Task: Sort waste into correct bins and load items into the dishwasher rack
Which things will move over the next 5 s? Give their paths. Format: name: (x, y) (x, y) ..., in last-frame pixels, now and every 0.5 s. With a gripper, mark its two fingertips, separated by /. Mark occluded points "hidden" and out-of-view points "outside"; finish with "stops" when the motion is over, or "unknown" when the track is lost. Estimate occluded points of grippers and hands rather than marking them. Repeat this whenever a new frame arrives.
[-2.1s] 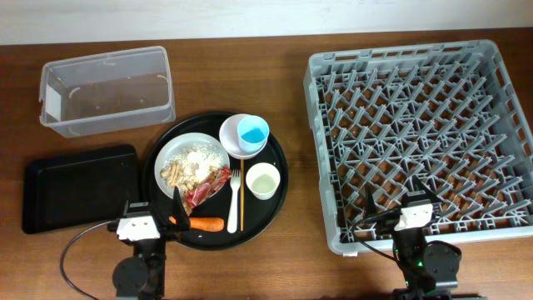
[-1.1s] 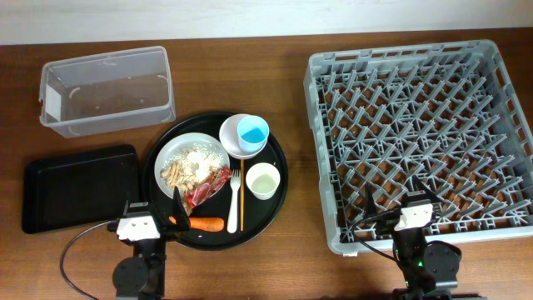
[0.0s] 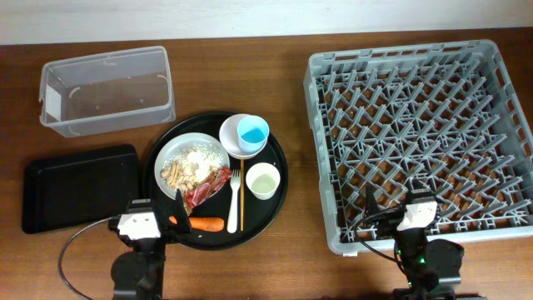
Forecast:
crumpled white tissue: (198, 160) (198, 160) (198, 160) hidden hidden hidden hidden hidden hidden (183, 128) (183, 128)
robot's left gripper: (132, 195)/(177, 190) (130, 174)/(177, 171) (143, 171)/(188, 170) (174, 169)/(206, 167) (192, 171)/(212, 171) (195, 175)/(208, 174) (200, 175)/(203, 175) (200, 170)/(200, 170) (156, 91)/(158, 91) (133, 80)/(134, 79) (176, 124)/(190, 123)
robot's right gripper: (369, 187)/(412, 181) (375, 178)/(420, 173) (374, 177)/(418, 172) stops

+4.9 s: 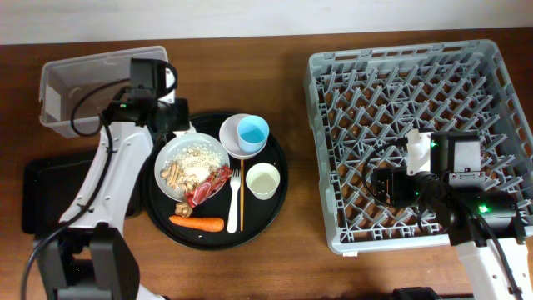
crumpled white tissue: (183, 128) hidden hidden hidden hidden hidden hidden (133, 118) hidden (109, 107) (109, 107)
robot's left gripper: (167, 116)/(182, 115) (185, 128)/(199, 127) (194, 132)/(202, 132) (195, 133)/(201, 133) (196, 133)/(196, 133) (187, 115)/(187, 115) (161, 87)/(161, 87) (109, 83)/(134, 76) (140, 114)/(165, 109) (194, 187)/(221, 190) (195, 192)/(210, 194)

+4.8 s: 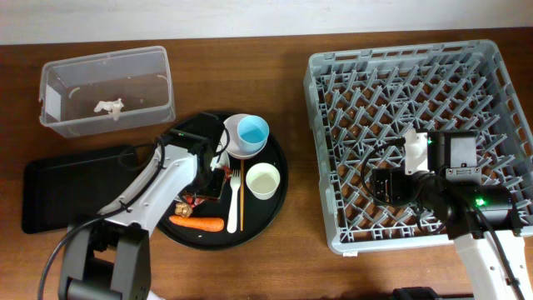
red wrapper: (207, 187) (202, 185) (197, 183) hidden hidden (149, 86) stops
blue cup: (252, 133) (252, 133) (252, 133) (252, 133) (252, 133) (252, 133) (252, 133) (252, 134) (250, 135) (244, 122) (268, 122)
robot's left gripper: (193, 192)/(214, 195) (201, 191)/(206, 192) (200, 182)/(200, 182) (163, 124)/(163, 124) (144, 83)/(145, 83) (142, 110)/(169, 106) (213, 114)/(237, 115) (238, 125)/(246, 126) (233, 133)/(236, 133) (229, 133)/(229, 133) (251, 111)/(251, 111)
robot's right gripper: (372, 181)/(415, 177) (372, 181)/(415, 177) (372, 182)/(415, 178) (372, 182)/(415, 178) (371, 182)/(415, 178) (372, 182)/(415, 178) (372, 183)/(415, 179) (372, 183)/(415, 180) (372, 184)/(415, 180) (372, 183)/(415, 179) (356, 155)/(389, 148)

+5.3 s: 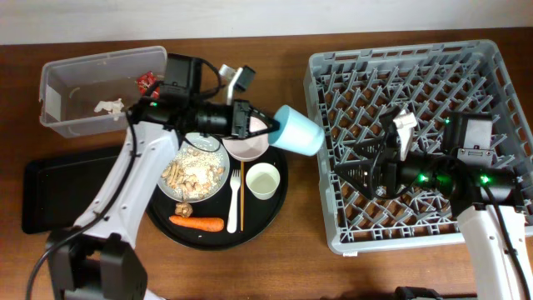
blue cup: (297, 131) (318, 148) (324, 153) (326, 151) (328, 147) (331, 147) (362, 147) (444, 143) (467, 158) (486, 175) (491, 182)
robot's left gripper: (279, 126)/(279, 126) (303, 142)/(303, 142) (309, 145)/(309, 145) (312, 141)/(312, 141) (313, 139)/(313, 139) (314, 138)/(317, 137) (251, 154)/(276, 153) (168, 143)/(200, 139) (166, 146)/(198, 142) (166, 147)/(198, 143) (172, 148)/(203, 144)
robot's right gripper: (337, 169)/(354, 149) (332, 173)/(346, 148) (334, 170)/(339, 152) (334, 171)/(340, 151) (334, 170)/(339, 152) (335, 168)/(340, 153) (356, 169)/(373, 166) (439, 148)/(462, 158) (494, 165)/(512, 182) (484, 166)/(516, 198) (471, 157)/(499, 190)

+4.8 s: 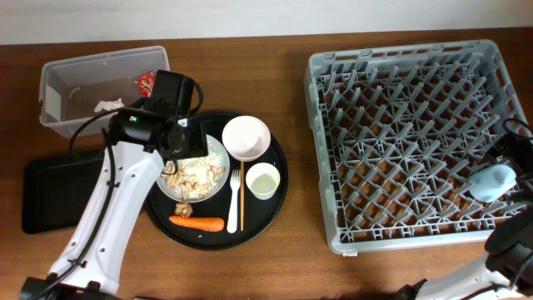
white cup: (263, 181) (263, 181) (263, 181) (267, 180) (277, 165) (289, 146) (305, 133) (325, 129) (345, 126) (413, 126) (491, 130)
robot's left gripper: (167, 147)/(198, 143) (193, 153)/(221, 150) (227, 172)/(251, 170) (250, 179)/(253, 179) (247, 149)/(247, 149) (272, 121)/(272, 121) (277, 133)/(277, 133) (278, 136)/(278, 136) (266, 152)/(274, 148) (193, 172)/(214, 168) (167, 161)/(190, 156)
robot's right gripper: (478, 163)/(509, 197) (416, 137)/(455, 155) (372, 148)/(416, 152) (370, 151)/(414, 155) (373, 142)/(418, 145) (330, 143)/(350, 128) (306, 163)/(311, 132) (302, 159)/(304, 136) (323, 151)/(338, 138) (436, 118)/(463, 128) (479, 127)/(500, 145)

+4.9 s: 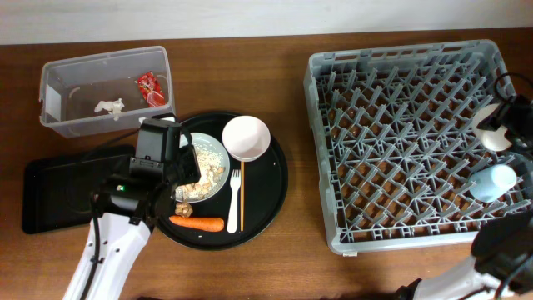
white cup: (493, 127) (481, 138) (478, 140) hidden (478, 140) stops
pale pink bowl: (246, 138) (246, 138) (246, 138) (246, 138) (246, 138) (246, 138) (246, 138) (248, 141) (268, 141) (357, 125) (445, 109)
robot's left gripper: (167, 161)/(191, 156) (167, 162)/(190, 157) (166, 163)/(191, 158) (157, 170)/(188, 162) (97, 185)/(127, 165) (82, 180)/(113, 157) (85, 181)/(116, 159) stops
robot's right gripper: (480, 127)/(502, 145) (467, 132)/(495, 157) (473, 115)/(505, 144) (358, 97)/(398, 101) (269, 123)/(299, 114) (256, 132)/(281, 125) (263, 137)/(274, 134) (266, 139)/(270, 139) (285, 134)/(285, 134) (377, 91)/(377, 91) (498, 130)/(499, 130)

